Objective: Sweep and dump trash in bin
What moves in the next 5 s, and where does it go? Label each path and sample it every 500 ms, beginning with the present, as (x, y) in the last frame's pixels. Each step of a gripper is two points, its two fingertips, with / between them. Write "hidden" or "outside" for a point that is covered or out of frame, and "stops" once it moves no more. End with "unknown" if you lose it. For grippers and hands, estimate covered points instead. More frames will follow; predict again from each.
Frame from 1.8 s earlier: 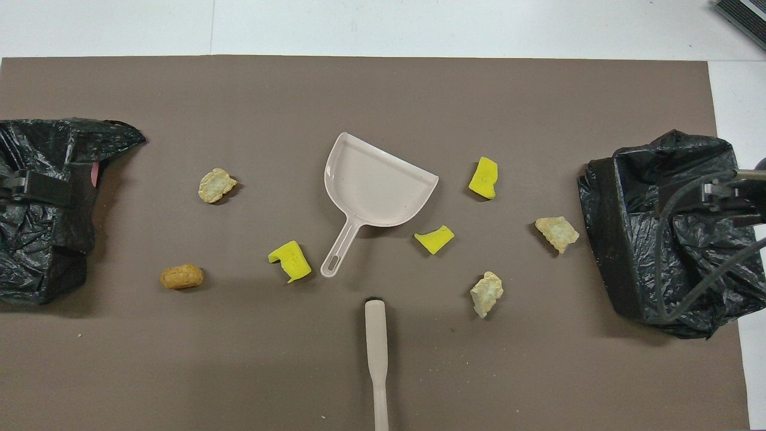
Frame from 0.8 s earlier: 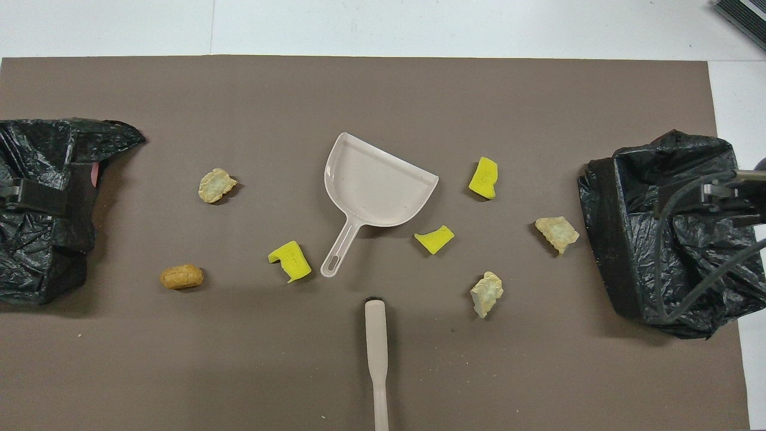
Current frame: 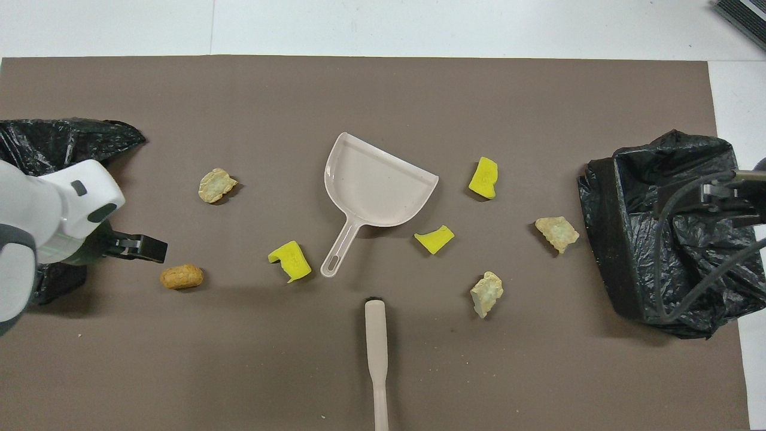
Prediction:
beige dustpan: (376, 192) (376, 192) (376, 192) (376, 192) (376, 192) (376, 192) (376, 192) (377, 193) (360, 184) (348, 173) (364, 186)
beige hand brush: (377, 366) (377, 366) (377, 366) (377, 366) (377, 366) (387, 369) (362, 373) (315, 364) (254, 341) (199, 319) (167, 324)
robot's left gripper: (156, 253)/(102, 249) (252, 290)/(204, 271) (336, 346)/(287, 329) (394, 400)/(347, 389) (404, 410)/(359, 400) (389, 403)/(375, 400) (365, 408)/(352, 406) (320, 402)/(306, 402) (269, 370)/(254, 372) (213, 340)/(198, 344) (182, 348)/(168, 354)
robot's right gripper: (735, 218)/(660, 211) (713, 212)/(640, 204) (570, 194)/(510, 183) (448, 190)/(398, 171) (380, 213)/(339, 191) (368, 229)/(328, 207) (375, 252)/(336, 233) (360, 249)/(344, 242) (367, 245)/(351, 244) (405, 226)/(391, 235) (435, 204)/(429, 218)

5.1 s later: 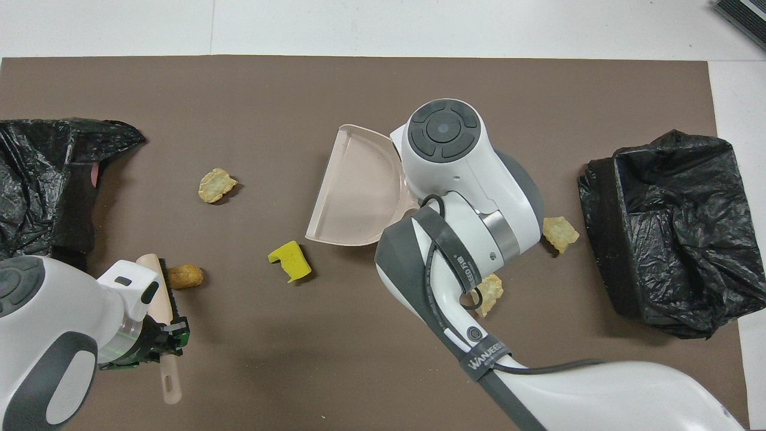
beige dustpan: (369, 189) (380, 206) (385, 220) (385, 229) (380, 235) stops
beige hand brush: (162, 326) (182, 311) (226, 292) (216, 292) (204, 313) (234, 311) (300, 300) (328, 291) (281, 269) (203, 237) (198, 228)
brown nugget: (182, 277) (190, 274) hidden (235, 293) (235, 293) (257, 284) (329, 270) (378, 256) (385, 248) stops
L-shaped yellow sponge scrap: (291, 261) (291, 261) (291, 261) (291, 261) (291, 261) (291, 261) (336, 244) (376, 227) (383, 222) stops
bread piece with striped crust: (217, 186) (217, 186) (217, 186) (217, 186) (217, 186) (217, 186) (217, 186) (217, 186) (217, 186) (217, 186) (241, 192)
robot's left gripper: (177, 349)/(163, 355) (191, 338)/(178, 344) (253, 314)/(240, 319) (235, 308)/(222, 314) (218, 345)/(204, 352) (247, 340)/(234, 344) (310, 315)/(298, 317) (355, 320)/(343, 322) (293, 300)/(279, 302) (196, 269)/(182, 270) (181, 248)/(168, 246)
robot's right gripper: (440, 199)/(436, 215) (447, 188)/(448, 203) (450, 192)/(453, 208) (442, 200)/(445, 215) (436, 212)/(439, 226) stops

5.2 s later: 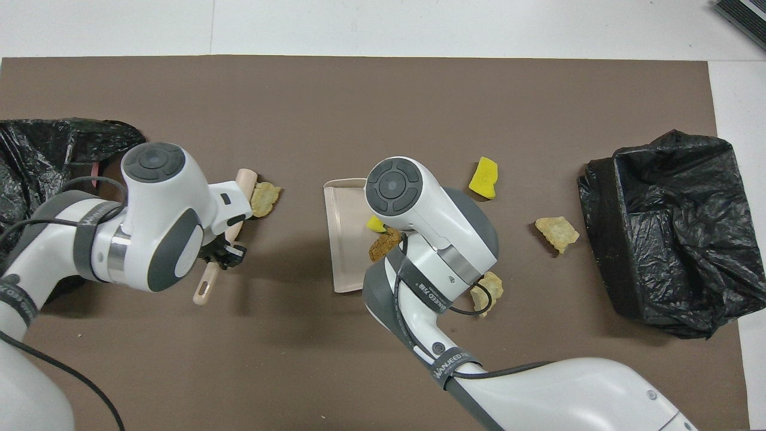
beige dustpan: (377, 233) (377, 233) (378, 218) (403, 189) (483, 165) (588, 164) (681, 183) (727, 214) (728, 225) (743, 233) (732, 231)
beige hand brush: (227, 233) (328, 282) (312, 280) (318, 306) (341, 340) (351, 351) stops
brown nugget: (385, 247) (389, 249) (390, 237) (418, 213) (498, 192) (603, 191) (701, 211) (754, 237) (734, 252) (703, 268) hidden
L-shaped yellow sponge scrap: (382, 220) (384, 220) (386, 205) (415, 176) (495, 152) (600, 149) (697, 166) (744, 193) (725, 204) (683, 210) (656, 214)
bread piece with striped crust: (263, 199) (367, 249) (366, 234) (392, 206) (470, 184) (574, 183) (669, 203) (719, 231) (702, 245) (683, 245) hidden
robot's left gripper: (221, 262)/(209, 258) (324, 310)/(313, 305) (304, 303)/(292, 300) (324, 332)/(311, 332) (351, 370)/(338, 371) (361, 378)/(349, 380) (361, 358)/(318, 369) (288, 287)/(242, 309) (201, 236)/(148, 246) (104, 199)/(46, 202) (84, 206)/(23, 209)
robot's right gripper: (435, 213)/(437, 228) (435, 213)/(437, 228) (433, 206)/(434, 221) (467, 178)/(467, 193) (551, 156)/(551, 172) (665, 150)/(666, 166) outside outside outside outside outside

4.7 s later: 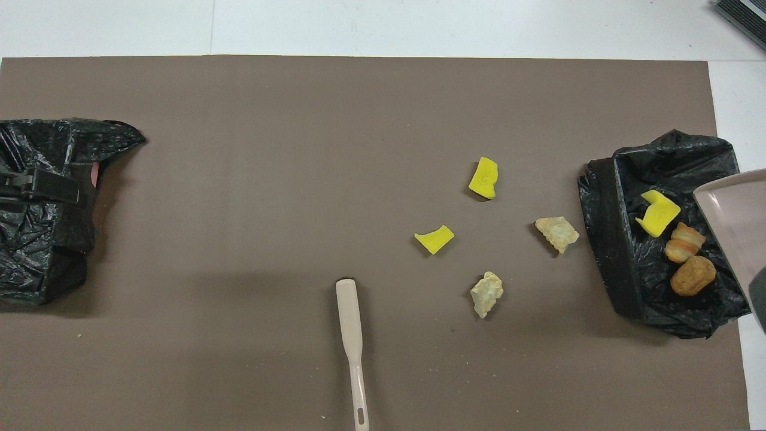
beige dustpan: (756, 239) (710, 223) (633, 184) (543, 124) (459, 103) (390, 114) (355, 138) (345, 150) stops
robot's left gripper: (79, 200)/(18, 204) (89, 206)/(29, 209) (100, 208)/(38, 208) (103, 209)/(40, 207) (102, 209)/(38, 207) (98, 208)/(35, 207) (97, 208)/(34, 208) (97, 208)/(34, 208) (97, 208)/(34, 208) (93, 208)/(30, 208) (120, 205)/(59, 201)
robot's right gripper: outside outside (742, 170)/(740, 192) (630, 158)/(617, 176) (512, 161)/(495, 168) (410, 180)/(393, 181) (365, 202)/(350, 203) (356, 209)/(341, 209) (361, 210)/(329, 210) (373, 233)/(323, 236) (378, 330)/(326, 338)

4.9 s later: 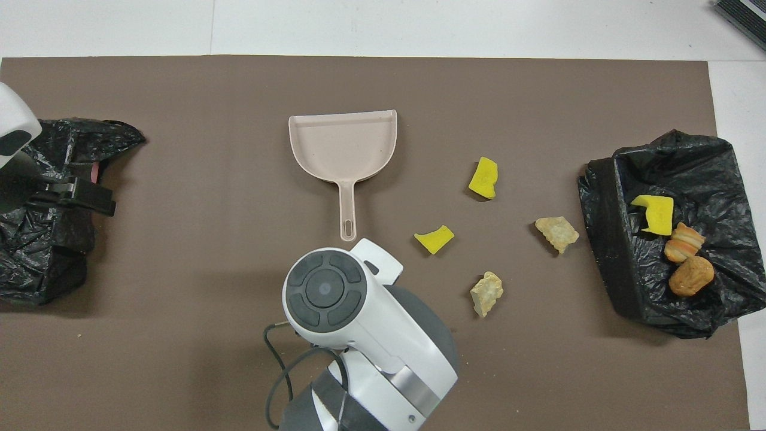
beige dustpan: (343, 154) (343, 154) (343, 154) (343, 154) (344, 154) (346, 152) (340, 147) (334, 159) (335, 196) (349, 238) (365, 257)
beige hand brush: hidden (352, 348) (352, 348) (357, 351) (401, 346) (483, 333) (552, 289) (590, 263) (578, 257) (529, 252) (471, 253)
oblong yellow sponge scrap: (483, 177) (483, 177) (483, 177) (483, 177) (483, 177) (483, 177) (483, 177) (483, 177) (483, 177) (474, 176) (442, 182)
pale bread wedge: (557, 233) (557, 233) (557, 233) (557, 233) (557, 233) (557, 233) (557, 233) (557, 233) (543, 230) (501, 220) (442, 219)
robot's left gripper: (105, 207)/(42, 205) (194, 197)/(137, 190) (298, 204)/(245, 202) (354, 205)/(308, 205) (364, 209)/(325, 209) (351, 207)/(336, 207) (318, 204)/(304, 199) (279, 208)/(268, 197) (256, 226)/(251, 211) (279, 259)/(277, 244) (296, 273)/(295, 258)
robot's right gripper: (378, 311)/(326, 319) (370, 367)/(321, 371) (379, 390)/(337, 395) (366, 395)/(352, 396) (389, 402)/(376, 401) (486, 389)/(472, 387) (570, 334)/(555, 333) (602, 303)/(588, 303) (609, 297)/(595, 297) (532, 280)/(519, 281) (486, 284)/(473, 285)

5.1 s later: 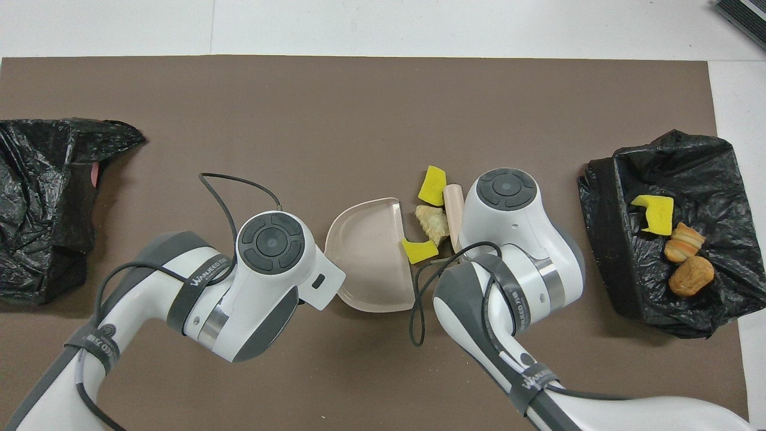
beige dustpan: (365, 257) (364, 257) (363, 256) (362, 255) (361, 254) (359, 258) (358, 261) (363, 268) (372, 272) (370, 269) (363, 261)
beige hand brush: (463, 257) (430, 288) (462, 256) (456, 263) (441, 278) (488, 287) (527, 305) (513, 314) (468, 313) (420, 314) (412, 318)
oblong yellow sponge scrap: (433, 186) (418, 208) (416, 209) (405, 220) (392, 232) (440, 245) (479, 255) (474, 253) (436, 250) (383, 230) (366, 235)
triangular yellow sponge scrap: (419, 250) (378, 291) (375, 292) (373, 292) (371, 292) (367, 296) (364, 298) (369, 305) (378, 309) (364, 301) (359, 293)
pale bread wedge: (433, 224) (390, 254) (389, 254) (385, 259) (380, 264) (380, 270) (381, 273) (385, 278) (394, 282) (372, 274) (364, 267)
pale bread chunk: hidden hidden hidden hidden hidden hidden (486, 293) (472, 294) (439, 296) (394, 295) (381, 291)
robot's right gripper: (479, 290)/(467, 291) (454, 323)/(443, 328) (478, 297)/(466, 302) (487, 267)/(475, 272) (460, 314)/(449, 320) (507, 323)/(494, 327) (548, 349)/(534, 351) (548, 356)/(535, 358) (487, 353)/(474, 356) (430, 357)/(418, 360) (441, 362)/(428, 366)

